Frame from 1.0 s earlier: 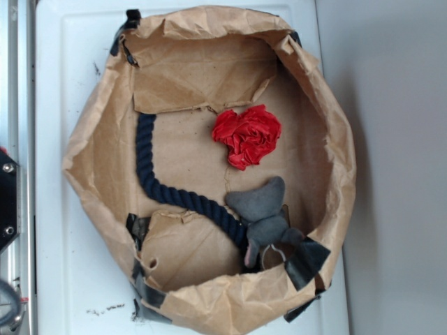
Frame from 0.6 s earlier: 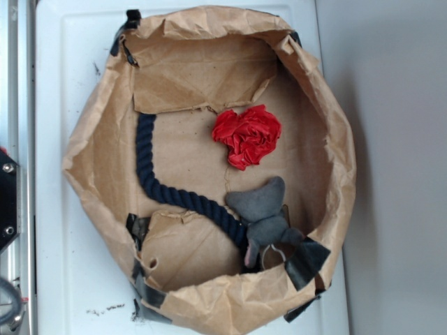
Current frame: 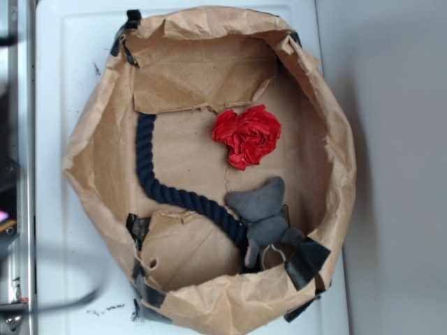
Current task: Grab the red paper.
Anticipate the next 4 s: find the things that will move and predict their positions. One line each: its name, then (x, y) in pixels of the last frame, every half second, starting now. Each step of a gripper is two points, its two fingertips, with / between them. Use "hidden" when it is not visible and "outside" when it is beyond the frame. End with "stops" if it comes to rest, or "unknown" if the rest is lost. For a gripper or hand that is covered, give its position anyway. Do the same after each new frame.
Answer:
crumpled red paper: (247, 135) (247, 135) (247, 135) (247, 135) (247, 135) (248, 136) (247, 137) (245, 138) (236, 138)
black robot gripper: outside (147, 180)/(180, 110) (163, 177)/(197, 110) (222, 177)/(251, 121) (254, 187)/(277, 140) (254, 188)/(276, 143) (252, 186)/(273, 144) (254, 185)/(270, 143) (235, 179)/(250, 134)

